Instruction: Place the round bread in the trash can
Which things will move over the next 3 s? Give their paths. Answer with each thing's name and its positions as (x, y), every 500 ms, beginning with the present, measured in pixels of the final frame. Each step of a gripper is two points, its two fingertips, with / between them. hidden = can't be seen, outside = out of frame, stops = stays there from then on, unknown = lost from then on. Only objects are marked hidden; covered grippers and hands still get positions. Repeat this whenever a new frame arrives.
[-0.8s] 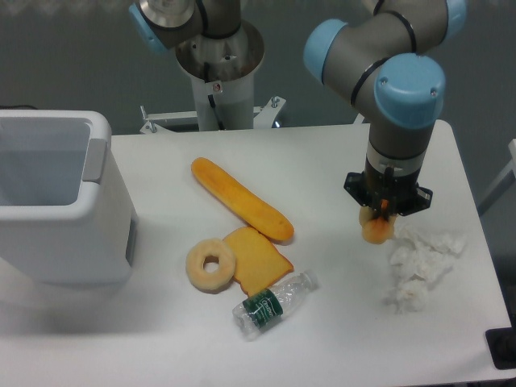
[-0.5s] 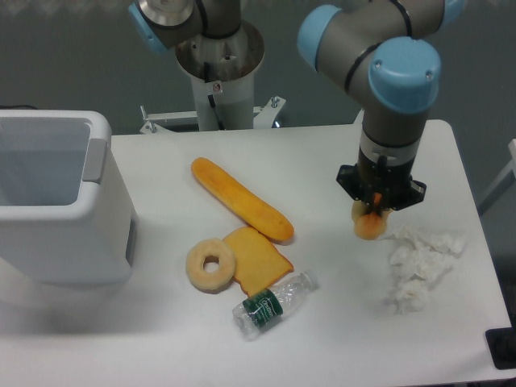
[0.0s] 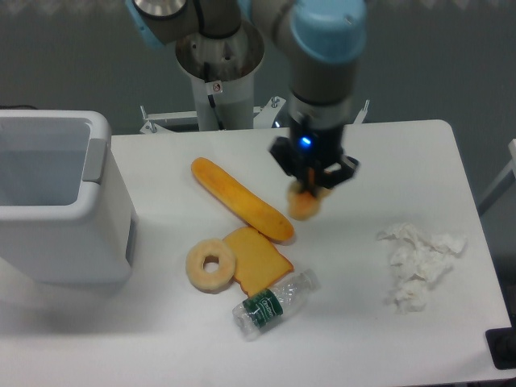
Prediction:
round bread roll: (306, 200) (198, 163) (101, 139) (42, 139) hidden hidden hidden
gripper: (310, 198)/(310, 198) (207, 159)/(207, 159) (95, 133)/(93, 131) (43, 144)/(12, 127) (43, 135)/outside (216, 176)/(159, 162) (367, 205)/(317, 190)

